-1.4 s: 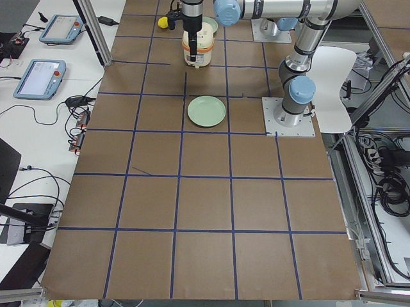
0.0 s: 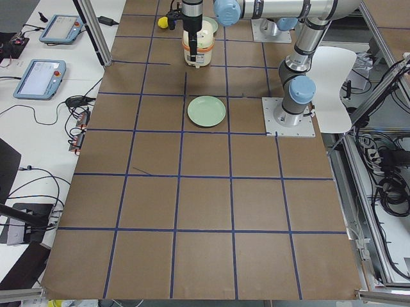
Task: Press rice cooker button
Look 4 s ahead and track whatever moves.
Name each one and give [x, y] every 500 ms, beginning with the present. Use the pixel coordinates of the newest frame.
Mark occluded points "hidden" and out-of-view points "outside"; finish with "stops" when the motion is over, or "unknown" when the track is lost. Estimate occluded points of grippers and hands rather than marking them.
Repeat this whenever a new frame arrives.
white rice cooker lid: [199, 30] [202, 24] stops

